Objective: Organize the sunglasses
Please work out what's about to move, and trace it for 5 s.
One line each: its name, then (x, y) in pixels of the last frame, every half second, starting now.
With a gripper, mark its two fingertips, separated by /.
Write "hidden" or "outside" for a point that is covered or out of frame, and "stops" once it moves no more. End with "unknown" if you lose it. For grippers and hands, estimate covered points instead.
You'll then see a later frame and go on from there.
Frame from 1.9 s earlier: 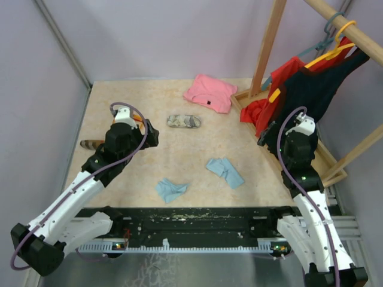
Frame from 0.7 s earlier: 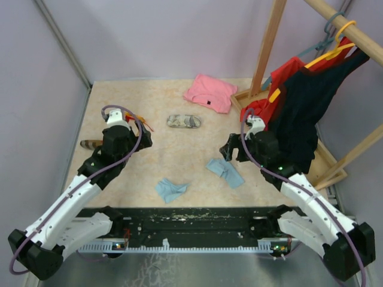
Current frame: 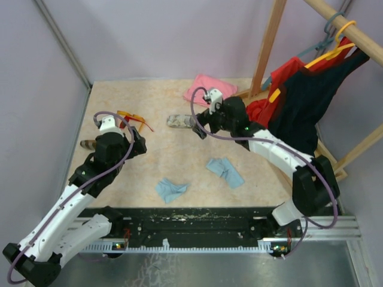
map-patterned glasses case: (184, 121) (184, 121) (184, 121) (184, 122) (183, 124) (186, 121) (196, 125) (205, 136) (201, 144) (195, 158) (194, 165)
robot's left gripper: (122, 145)/(143, 139) (115, 146)/(136, 141) (115, 148)/(136, 143) (115, 148)/(136, 143) (115, 148)/(136, 143) (115, 148)/(137, 143) (133, 144)/(152, 142) (152, 138)/(166, 145) (149, 128)/(165, 133) (128, 140)/(147, 136) (126, 142)/(146, 138)
robot's right gripper: (193, 129)/(207, 118) (184, 125)/(192, 109) (177, 125)/(181, 109) (178, 130)/(182, 115) (180, 130)/(182, 120) (182, 127)/(187, 118) (188, 128)/(196, 122) (199, 141)/(205, 130) (193, 142)/(204, 134) (190, 156)/(204, 155) (190, 165)/(203, 164)

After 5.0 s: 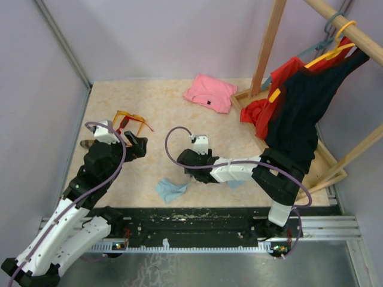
map-patterned glasses case: (194, 166) (194, 166) (194, 166) (194, 166) (194, 166) (194, 166) (194, 165) (192, 164) (192, 150) (194, 131) (199, 138)
robot's left gripper: (126, 142)/(145, 138) (126, 144)/(145, 139) (124, 143)/(144, 138) (149, 144)/(168, 141) (180, 155)/(199, 156) (186, 160)/(204, 161) (185, 163)/(202, 164) (186, 165)/(200, 165) (185, 149)/(198, 150) (191, 129)/(201, 136) (197, 130)/(201, 145)
robot's right gripper: (190, 165)/(203, 164) (185, 164)/(202, 163) (184, 147)/(204, 146) (222, 150)/(241, 154) (228, 155)/(246, 159) (229, 157)/(247, 161) (229, 158)/(246, 162) (229, 158)/(246, 162) (226, 151)/(243, 152) (218, 149)/(230, 139) (211, 151)/(215, 129)

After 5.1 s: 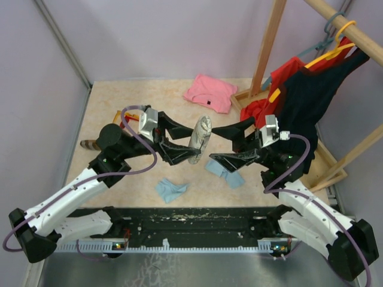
map-patterned glasses case: (200, 140) (200, 144) (202, 145) (202, 145) (201, 143) (199, 120) (196, 113) (192, 117) (187, 136) (186, 141) (188, 147)
robot's left gripper: (199, 133)/(201, 150) (201, 136)/(199, 155) (203, 137)/(201, 156) (203, 137)/(201, 156) (202, 136)/(201, 155) (194, 117)/(200, 133) (187, 108)/(198, 120) (183, 109)/(194, 121) (178, 134)/(186, 146) (185, 135)/(189, 146) (187, 142)/(190, 152)
robot's right gripper: (211, 152)/(212, 129) (204, 161)/(206, 134) (200, 161)/(202, 136) (200, 160)/(201, 135) (200, 154)/(201, 137) (200, 133)/(205, 122) (200, 124)/(210, 119) (213, 126)/(228, 120) (227, 139)/(244, 136) (230, 144)/(246, 141) (229, 145)/(246, 142)

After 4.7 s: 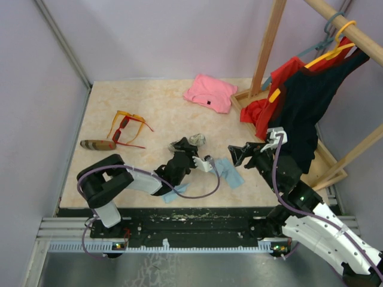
map-patterned glasses case: (187, 143) (189, 149) (189, 150) (189, 153) (190, 157) (191, 158) (191, 159) (191, 159) (191, 159) (189, 155) (190, 147)
robot's left gripper: (186, 139)/(190, 149) (188, 145)/(190, 155) (187, 147)/(190, 157) (187, 148)/(191, 160) (188, 149)/(195, 165) (186, 148)/(199, 166) (160, 144)/(177, 146) (158, 153)/(175, 154) (158, 155)/(175, 156) (157, 154)/(174, 154) (152, 154)/(171, 152)
robot's right gripper: (230, 145)/(246, 142) (228, 146)/(244, 143) (227, 146)/(244, 143) (227, 147)/(244, 143) (227, 148)/(244, 144) (228, 148)/(245, 145) (212, 150)/(225, 147) (202, 151)/(212, 148) (202, 151)/(207, 149) (204, 148)/(205, 148) (208, 142)/(208, 142)

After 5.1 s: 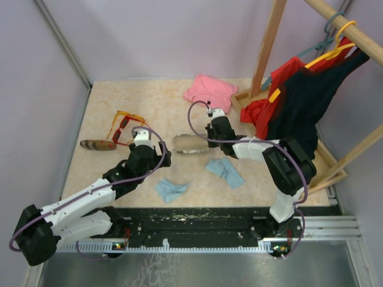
robot's left gripper: (151, 153)/(169, 152) (149, 155)/(168, 153) (147, 146)/(166, 143) (149, 132)/(168, 128) (127, 138)/(146, 130) (121, 149)/(137, 138) (146, 166)/(163, 160) (153, 185)/(169, 181) (158, 185)/(169, 182) (164, 185)/(164, 185) (171, 177)/(171, 177)
robot's right gripper: (208, 139)/(209, 139) (206, 136)/(209, 135) (207, 127)/(216, 126) (220, 140)/(233, 141) (228, 151)/(241, 151) (228, 157)/(240, 157) (217, 168)/(229, 166) (192, 180)/(202, 178) (187, 185)/(196, 185) (185, 183)/(190, 183) (195, 170)/(200, 170)

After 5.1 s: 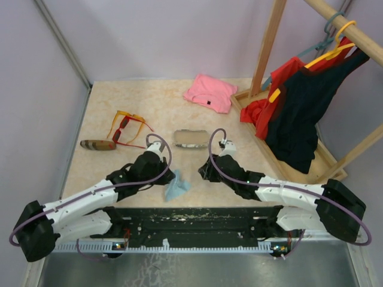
light blue cleaning cloth: (177, 186) (186, 181) (192, 182) (190, 188) stops
robot's left gripper: (175, 176)/(175, 176) (184, 173)/(184, 173) (193, 171)/(193, 171) (177, 185)/(178, 185) (169, 180)/(177, 182) (163, 181)/(169, 181) (156, 179)/(163, 178) (155, 178)/(161, 177) (153, 179)/(159, 177) (161, 179)/(168, 179) (165, 177)/(172, 177)
robot's right gripper: (199, 169)/(205, 170) (209, 168)/(215, 168) (219, 165)/(225, 166) (213, 171)/(223, 171) (198, 171)/(209, 167) (191, 175)/(200, 170) (188, 179)/(196, 172) (187, 181)/(193, 175) (188, 181)/(190, 178) (194, 180)/(194, 180) (196, 180)/(197, 180)

